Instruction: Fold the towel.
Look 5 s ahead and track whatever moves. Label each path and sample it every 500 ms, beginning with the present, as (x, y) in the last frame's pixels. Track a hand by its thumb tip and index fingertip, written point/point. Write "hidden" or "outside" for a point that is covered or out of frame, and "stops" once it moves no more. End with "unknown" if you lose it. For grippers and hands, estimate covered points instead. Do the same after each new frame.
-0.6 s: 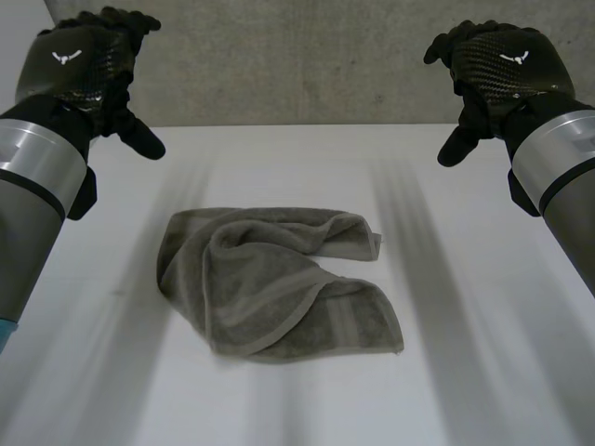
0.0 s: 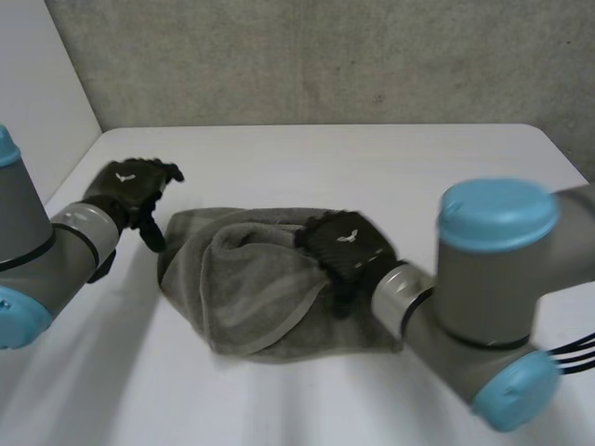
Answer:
gray towel: (270, 282) (303, 279) (336, 275) (336, 275) (336, 275) (338, 269) (341, 262) (350, 264) (359, 267) (364, 267) (360, 252)
left robot hand: (160, 247)/(180, 178) (190, 274)/(213, 212) (219, 301)/(245, 245) (202, 293)/(230, 236) (193, 293)/(220, 234) (187, 291)/(213, 234) (180, 290)/(206, 234) (197, 286)/(222, 241) (213, 282)/(238, 247) (232, 268)/(252, 242) (191, 210)/(212, 186)
right robot hand: (340, 312)/(298, 243) (392, 267)/(366, 215) (443, 221)/(434, 187) (478, 272)/(457, 210) (471, 330)/(448, 282) (496, 296)/(476, 260) (521, 262)/(505, 239) (519, 269)/(502, 247) (517, 277)/(500, 256) (515, 282)/(497, 260) (535, 256)/(516, 235)

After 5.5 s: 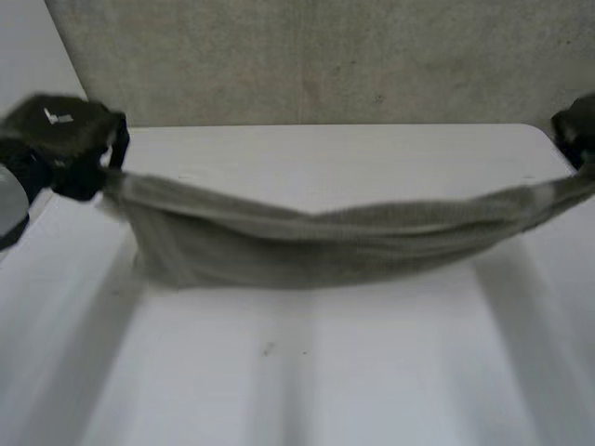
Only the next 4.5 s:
gray towel: (324, 234) (305, 91) (299, 145) (303, 237) (318, 272) (319, 266) (318, 262) (318, 262) (346, 265) (389, 269)
left robot hand: (91, 190)/(114, 174) (91, 19)/(111, 5) (112, 156)/(127, 141) (109, 271)/(128, 249) (98, 275)/(119, 253) (146, 245)/(161, 225) (149, 221)/(165, 171) (143, 225)/(160, 140) (138, 254)/(155, 165) (139, 256)/(155, 166)
right robot hand: (589, 174)/(570, 156) outside (485, 159)/(467, 135) (503, 256)/(479, 235) (541, 279)/(512, 258) (479, 237)/(463, 219) (492, 207)/(476, 163) (511, 235)/(489, 171) (542, 287)/(525, 247) (593, 262)/(589, 242)

